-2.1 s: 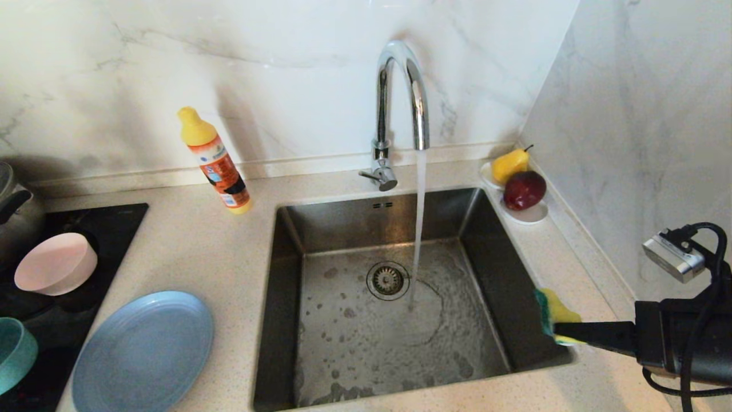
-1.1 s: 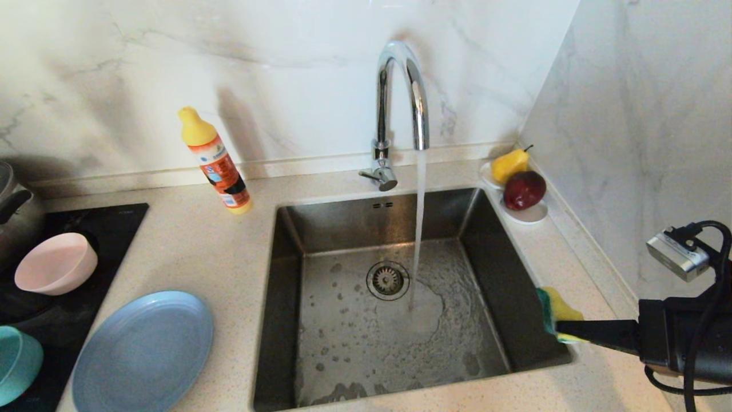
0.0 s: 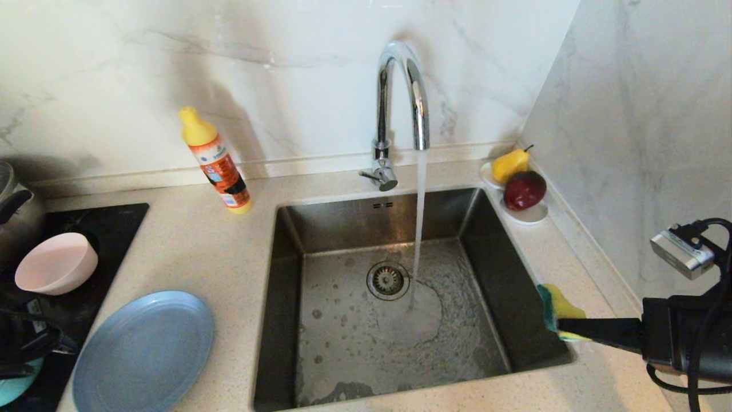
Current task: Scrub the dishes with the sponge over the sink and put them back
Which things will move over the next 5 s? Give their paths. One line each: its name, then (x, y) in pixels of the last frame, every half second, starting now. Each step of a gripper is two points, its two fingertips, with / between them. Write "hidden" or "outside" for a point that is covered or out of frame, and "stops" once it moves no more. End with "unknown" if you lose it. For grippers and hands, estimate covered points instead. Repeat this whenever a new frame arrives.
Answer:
blue plate: (143, 355) (143, 355) (143, 355) (143, 355) (147, 353) (153, 350) (158, 343) (147, 326) (146, 300) (217, 284) (310, 275)
yellow and green sponge: (563, 314) (562, 317) (560, 320) (562, 323) (563, 326) (564, 329) (564, 328) (563, 327) (567, 328) (575, 327) (584, 325)
robot's left gripper: (29, 372)/(69, 348) (40, 401)/(105, 361) (51, 411)/(122, 366) (70, 409)/(137, 359) (82, 402)/(145, 353) (97, 392)/(132, 365) (101, 382)/(109, 375) (83, 361)/(84, 360) (64, 326)/(65, 325) (125, 315)/(126, 314) (249, 276)/(250, 276)
robot's right gripper: (563, 323)/(564, 323) (562, 327)/(563, 327) (561, 330)/(562, 331) (562, 333)/(563, 333) (564, 337)/(564, 337) (565, 338)/(566, 339) (565, 338)/(565, 338) (563, 337)/(564, 338) (568, 341)/(568, 341) (577, 338)/(577, 338) (585, 337)/(586, 338)

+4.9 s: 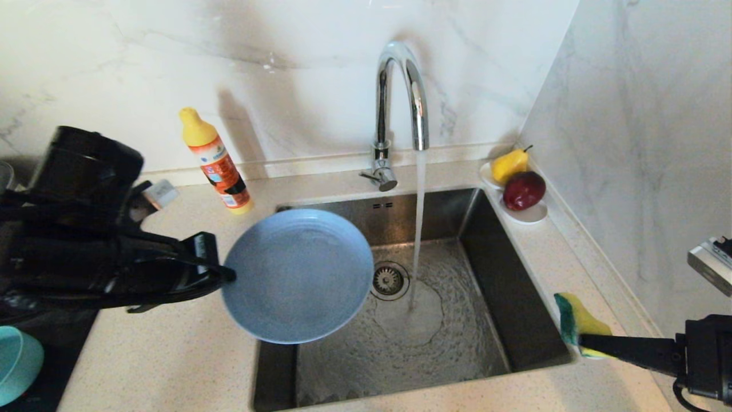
blue plate: (297, 276) (393, 272) (425, 273) (423, 257) (401, 241) (367, 229) (333, 216) (325, 216) (331, 272) (342, 348) (345, 338)
yellow and green sponge: (583, 325) (588, 328) (588, 329) (586, 333) (584, 335) (582, 336) (580, 337) (580, 337) (566, 330) (542, 323) (467, 336)
robot's left gripper: (230, 279)/(231, 278) (334, 269)/(335, 269) (369, 269)/(370, 269) (373, 253)/(374, 253) (343, 247)/(344, 247) (296, 219)/(296, 219) (278, 199)/(279, 199) (267, 186)/(268, 186) (274, 240)/(274, 240) (285, 303)/(285, 303) (287, 286)/(288, 286)
robot's right gripper: (584, 337)/(585, 337) (589, 341)/(589, 341) (589, 343)/(590, 343) (588, 345)/(588, 345) (586, 345)/(586, 345) (583, 349)/(583, 349) (582, 351)/(583, 351) (582, 350)/(583, 350) (579, 355)/(579, 355) (550, 336)/(550, 336) (472, 353)/(472, 353)

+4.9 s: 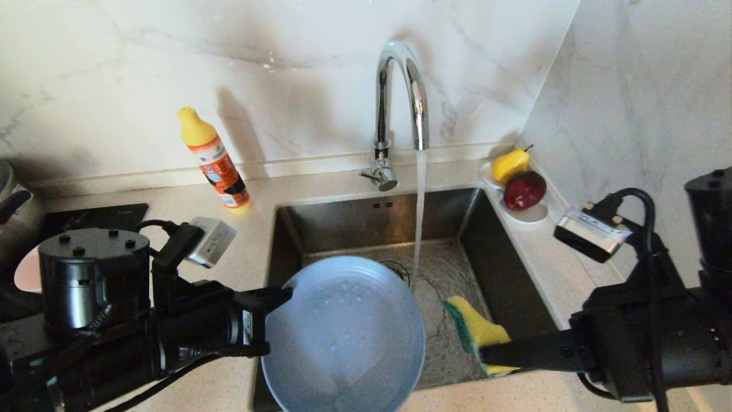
blue plate: (343, 339) (354, 331) (357, 329) (360, 326) (363, 324) (361, 321) (360, 317) (359, 314) (359, 311) (358, 308) (358, 305)
yellow and green sponge: (478, 335) (399, 344) (379, 336) (363, 327) (348, 318) (354, 328) (360, 338) (367, 344) (380, 336) (393, 329) (391, 332)
robot's left gripper: (286, 291)/(287, 292) (298, 283)/(299, 283) (306, 274)/(307, 274) (308, 274)/(308, 274) (304, 276)/(305, 276) (302, 275)/(302, 276) (301, 268)/(302, 268) (301, 269)/(301, 269) (300, 269)/(301, 269) (296, 265)/(297, 265) (295, 261)/(295, 262)
robot's right gripper: (485, 350)/(485, 350) (401, 361)/(401, 360) (349, 361)/(350, 361) (333, 358)/(335, 358) (359, 316)/(360, 316) (384, 298)/(385, 299) (401, 335)/(402, 335) (368, 344)/(369, 343) (366, 298)/(367, 298) (418, 298)/(419, 298) (393, 355)/(394, 355)

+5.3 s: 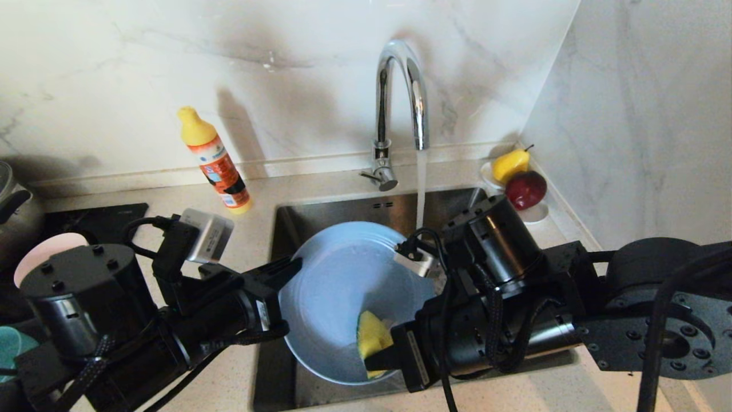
blue plate: (359, 303) (367, 290) (388, 272) (411, 259) (427, 261) (401, 260) (337, 237) (307, 217) (302, 204) (288, 208) (242, 241)
yellow and green sponge: (376, 344) (431, 261) (568, 255) (631, 275) (637, 302) (638, 320) (635, 338) (629, 349) (626, 353) (622, 351) (616, 347)
robot's left gripper: (296, 261)/(296, 262) (304, 255)/(305, 255) (330, 246)/(330, 246) (358, 236)/(359, 235) (381, 241)/(382, 241) (364, 245)/(365, 244) (282, 216)/(283, 216) (252, 189)/(253, 189) (251, 180)/(251, 180) (235, 187)/(236, 187) (184, 231)/(184, 231)
robot's right gripper: (371, 358)/(372, 358) (436, 260)/(437, 260) (593, 242)/(594, 243) (638, 287)/(639, 288) (640, 316)/(640, 316) (642, 332)/(642, 332) (641, 351)/(641, 351) (633, 362)/(634, 363) (631, 367)/(631, 367) (627, 365)/(627, 365) (622, 360)/(622, 360)

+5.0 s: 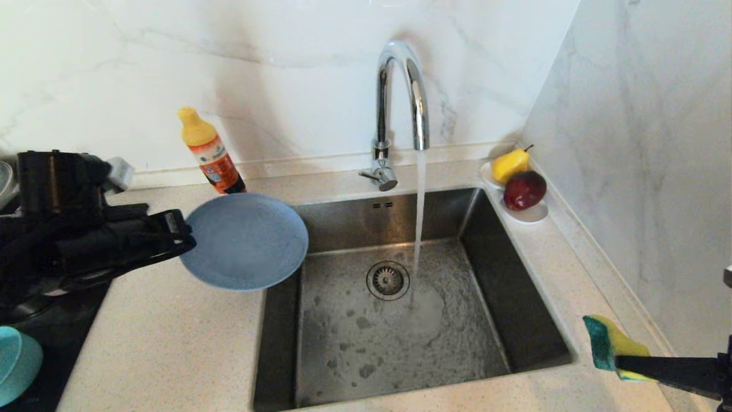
blue plate: (242, 241) (195, 270) (163, 283) (156, 273) (158, 277) stops
yellow and green sponge: (616, 347) (604, 339) (590, 334) (576, 333) (576, 336) (580, 330) (583, 329) (586, 334) (590, 338) (593, 336) (603, 335)
robot's left gripper: (184, 231)/(184, 231) (123, 274)/(124, 273) (96, 284)/(97, 284) (91, 286)/(97, 283) (77, 283)/(113, 260) (104, 214)/(104, 214) (140, 186)/(141, 186) outside/(0, 251) outside stops
robot's right gripper: (622, 360)/(622, 360) (612, 351)/(613, 351) (592, 342)/(592, 343) (581, 344)/(581, 344) (580, 347)/(581, 347) (584, 339)/(584, 339) (588, 340)/(588, 341) (590, 345)/(590, 346) (595, 351)/(595, 351) (597, 350)/(597, 350) (604, 344)/(605, 344)

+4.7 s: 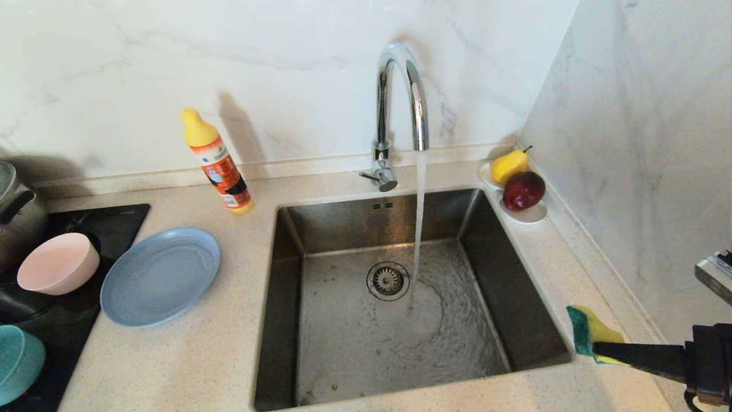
yellow and green sponge: (595, 334) (607, 336) (617, 353) (604, 359) (590, 352) (585, 343) (580, 333) (575, 327) (570, 329) (566, 331) (562, 330)
robot's right gripper: (599, 346)/(599, 347) (607, 347)/(608, 347) (619, 372)/(620, 372) (612, 382)/(613, 381) (595, 374)/(596, 373) (593, 360)/(594, 359) (590, 353)/(591, 352) (589, 350)/(590, 349) (583, 353)/(599, 341) (574, 358)/(611, 333) (570, 353)/(616, 323)

